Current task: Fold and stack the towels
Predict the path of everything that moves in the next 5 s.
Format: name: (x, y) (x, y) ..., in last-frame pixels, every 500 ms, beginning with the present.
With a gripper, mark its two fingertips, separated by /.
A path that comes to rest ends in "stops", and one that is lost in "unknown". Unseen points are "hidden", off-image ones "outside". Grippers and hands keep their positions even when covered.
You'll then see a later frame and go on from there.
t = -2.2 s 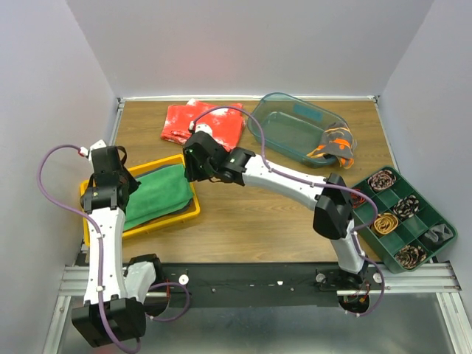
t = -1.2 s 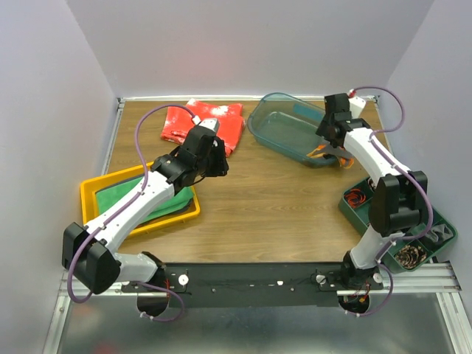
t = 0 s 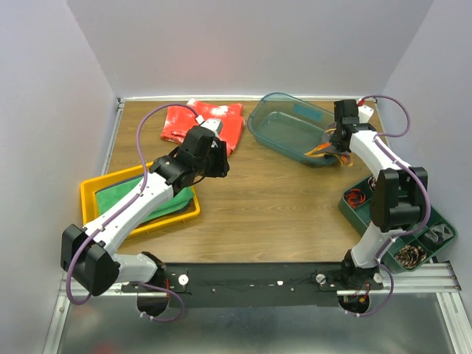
orange and grey towel: (335, 147) (333, 139) (313, 143) (268, 195) (262, 201) (262, 201) (261, 203) (260, 214) stops
robot's left gripper: (217, 166)/(228, 167) (216, 165)/(227, 167) (214, 163)/(225, 165) (213, 174)/(226, 175) (229, 184)/(244, 185) (248, 161)/(261, 165) (248, 176)/(248, 176) (225, 201)/(226, 201) (219, 183)/(228, 183) (222, 182)/(232, 182) (234, 183)/(234, 183)
robot's right gripper: (340, 146)/(340, 146) (346, 123)/(346, 123) (310, 109)/(310, 109) (264, 177)/(279, 180) (290, 185)/(305, 189) (306, 197)/(316, 202) (306, 193)/(310, 194) (291, 183)/(291, 183) (288, 173)/(300, 175) (287, 178)/(296, 180) (288, 181)/(288, 181)

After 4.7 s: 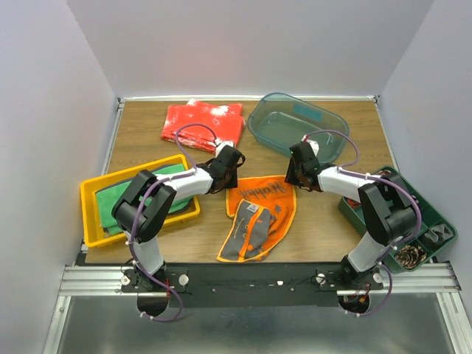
orange and grey towel: (260, 215) (259, 214) (259, 164) (261, 162) (254, 171) (250, 176) (252, 183) (254, 194) (256, 196) (258, 200) (260, 202)
robot's left gripper: (226, 183)/(234, 183) (230, 184)/(230, 184) (220, 137)/(220, 137) (215, 136)/(215, 136) (211, 116)/(211, 116) (215, 130)/(215, 130) (214, 155)/(214, 155) (223, 204)/(223, 204) (225, 199)/(225, 199) (229, 214)/(229, 214) (226, 215)/(235, 216)
robot's right gripper: (287, 179)/(293, 180) (289, 178)/(289, 178) (296, 131)/(296, 131) (305, 121)/(305, 121) (307, 111)/(307, 111) (280, 130)/(280, 130) (282, 150)/(282, 150) (284, 196)/(284, 196) (287, 184)/(287, 184) (291, 201)/(291, 201) (292, 202)/(298, 205)

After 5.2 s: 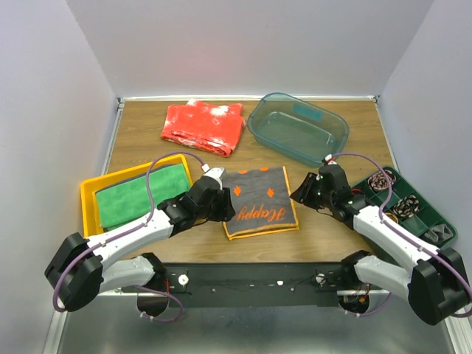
orange and grey towel: (260, 202) (260, 202) (260, 202) (262, 208) (265, 220) (263, 220) (262, 220) (259, 222) (258, 221) (257, 215) (257, 204)
robot's left gripper: (224, 211)/(234, 212) (222, 222)/(234, 223) (227, 180)/(234, 179) (234, 190)/(239, 190) (230, 207)/(236, 207) (219, 203)/(225, 202) (215, 199)/(220, 199) (217, 191)/(226, 191) (214, 191)/(223, 191) (223, 188)/(223, 188) (225, 167)/(225, 167)
robot's right gripper: (292, 196)/(298, 198) (295, 202)/(301, 205) (282, 177)/(286, 179) (281, 190)/(285, 191) (289, 193)/(293, 195) (276, 173)/(278, 174) (279, 179)/(281, 180) (287, 183)/(292, 185) (287, 185)/(292, 187) (287, 184)/(287, 184) (289, 165)/(289, 165)

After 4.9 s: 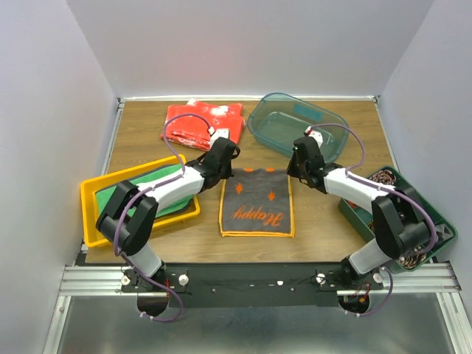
orange and grey towel: (257, 203) (257, 208) (257, 209) (257, 209) (257, 209) (257, 211) (257, 213) (257, 215) stops
robot's left gripper: (225, 169)/(225, 169) (223, 190)/(223, 190) (217, 206)/(228, 207) (221, 204)/(228, 204) (224, 204)/(224, 204) (222, 201)/(222, 201) (221, 222)/(221, 222) (222, 225)/(222, 225) (215, 218)/(229, 219) (211, 214)/(230, 215) (216, 214)/(231, 214)
robot's right gripper: (289, 168)/(289, 168) (293, 185)/(293, 185) (292, 202)/(298, 204) (291, 200)/(295, 201) (293, 201)/(293, 201) (295, 199)/(295, 199) (295, 219)/(295, 219) (296, 223)/(296, 223) (295, 216)/(300, 218) (291, 211)/(301, 215) (285, 214)/(295, 216)

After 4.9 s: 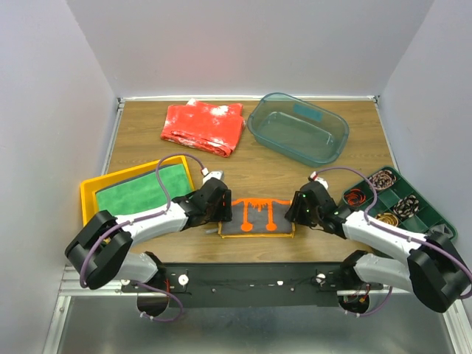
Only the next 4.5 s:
orange and grey towel: (257, 218) (257, 218) (245, 198) (213, 181) (165, 178) (150, 186) (146, 190) (142, 193) stops
robot's left gripper: (215, 214)/(231, 214) (227, 218)/(228, 218) (228, 205)/(228, 205) (176, 179)/(176, 179) (128, 179)/(128, 179) (112, 192)/(112, 192) (96, 190)/(122, 177) (157, 162)/(184, 156) (216, 172)/(241, 173) (219, 178)/(243, 181)
robot's right gripper: (286, 216)/(297, 218) (287, 216)/(287, 216) (283, 202)/(283, 202) (238, 161)/(238, 161) (181, 165)/(181, 165) (172, 176)/(172, 176) (162, 177)/(184, 170) (196, 149)/(221, 144) (266, 168)/(290, 170) (276, 183)/(301, 186)

